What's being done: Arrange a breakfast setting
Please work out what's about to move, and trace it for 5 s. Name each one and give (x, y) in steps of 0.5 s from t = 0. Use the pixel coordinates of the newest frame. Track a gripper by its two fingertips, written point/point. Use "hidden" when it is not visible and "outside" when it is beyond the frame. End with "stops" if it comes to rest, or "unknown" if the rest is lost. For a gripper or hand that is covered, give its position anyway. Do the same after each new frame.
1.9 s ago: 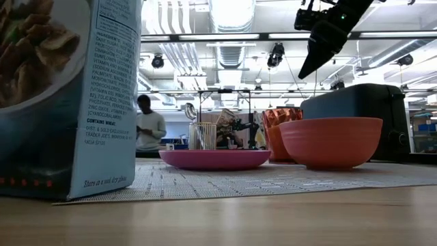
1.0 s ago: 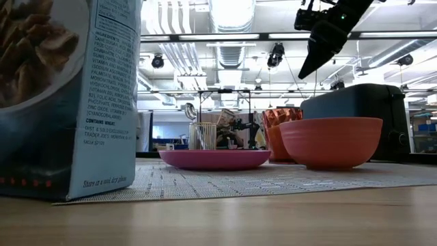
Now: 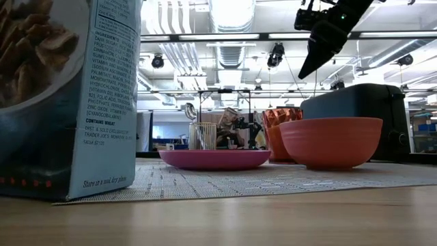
light blue cereal bag: (59, 85) (60, 85) (61, 85) (63, 85) (63, 85) (63, 85) (65, 84) (63, 81) (58, 74) (58, 67) (65, 66)
grey woven placemat: (259, 174) (259, 174) (259, 174) (259, 174) (259, 174) (259, 174) (259, 174) (257, 173) (252, 173) (248, 172) (248, 172)
pink plate: (215, 159) (215, 159) (215, 159) (215, 159) (215, 159) (215, 159) (215, 159) (213, 159) (208, 159) stops
coral red bowl: (330, 142) (330, 142) (330, 142) (330, 142) (330, 142) (330, 142) (330, 142) (328, 142) (321, 141) (316, 141) (316, 141)

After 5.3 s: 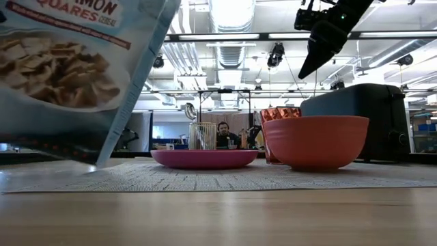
light blue cereal bag: (70, 66) (76, 70) (83, 73) (87, 74) (94, 76) (107, 84) (118, 91) (118, 94) (115, 97) stops
pink plate: (204, 159) (206, 159) (211, 158) stops
robot's left gripper: outside (20, 26)/(20, 26) (58, 44)/(58, 44) (55, 31)/(55, 31) (75, 42)/(75, 42) (95, 46)/(95, 46) (104, 64)/(104, 64) (105, 76)/(105, 76) (96, 87)/(96, 87) (83, 94)/(83, 94) (91, 95)/(91, 95)

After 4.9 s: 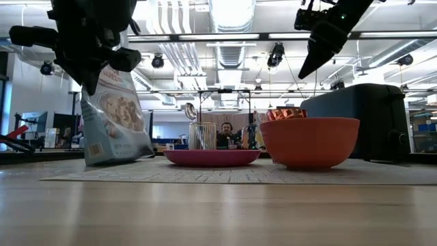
light blue cereal bag: (116, 99) (109, 95) (93, 100) (89, 101) (84, 101) stops
robot's left gripper: (91, 94)/(91, 94) (95, 92)/(95, 92) (79, 99)/(79, 99) (76, 103)/(76, 103) (75, 103)/(75, 103) (63, 107)/(74, 109) (72, 106)/(89, 108) (171, 70)/(180, 67) (178, 69)/(184, 67) (167, 82)/(170, 78) (148, 129)/(147, 123)

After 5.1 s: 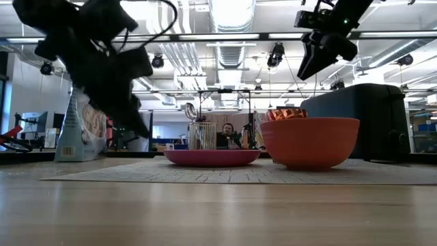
grey woven placemat: (246, 168) (244, 169) (224, 172) (201, 173) (193, 174) (189, 174) stops
pink plate: (212, 158) (207, 158) (184, 159) (161, 159) (150, 159) (145, 159) stops
coral red bowl: (309, 142) (309, 142) (288, 141) (262, 141) (252, 141) (249, 141) stops
faceted translucent red cup: (287, 135) (283, 135) (267, 134) (251, 134) (244, 133) stops
robot's left gripper: (149, 137)/(147, 133) (136, 187)/(132, 190) (81, 185)/(70, 186) (60, 184)/(48, 185) (42, 174)/(26, 173) (119, 97)/(110, 95) (141, 77)/(136, 74) (132, 79)/(128, 78) (130, 74)/(128, 73) (126, 77)/(124, 77) (124, 76)/(123, 76)
robot's right gripper: (301, 78)/(298, 76) (298, 76)/(301, 78) (298, 76)/(302, 78) (297, 76)/(302, 78) (296, 75)/(300, 78) (292, 72)/(297, 75) (305, 71)/(311, 73) (324, 77)/(330, 75) (335, 83)/(341, 81) (331, 94)/(337, 91) (334, 91)/(340, 88)

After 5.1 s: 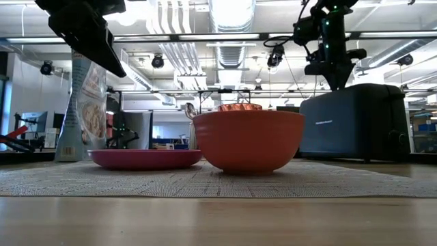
slice of bread: hidden hidden hidden hidden hidden (310, 62) (248, 52) (200, 67) (166, 96) (150, 120) (150, 133)
robot's left gripper: (125, 76)/(123, 75) (125, 75)/(124, 74) (125, 75)/(124, 75) (126, 75)/(125, 74) (128, 73)/(128, 72) (130, 70)/(130, 69) (130, 70)/(130, 69) (118, 79)/(116, 77) stops
robot's right gripper: (335, 90)/(341, 88) (335, 98)/(340, 95) (336, 99)/(339, 98) (336, 93)/(337, 93) (333, 74)/(334, 74) (311, 52)/(312, 52) (252, 35)/(252, 36) (201, 62)/(202, 63) (173, 85)/(174, 85) (160, 103)/(160, 104) (157, 102)/(162, 107)

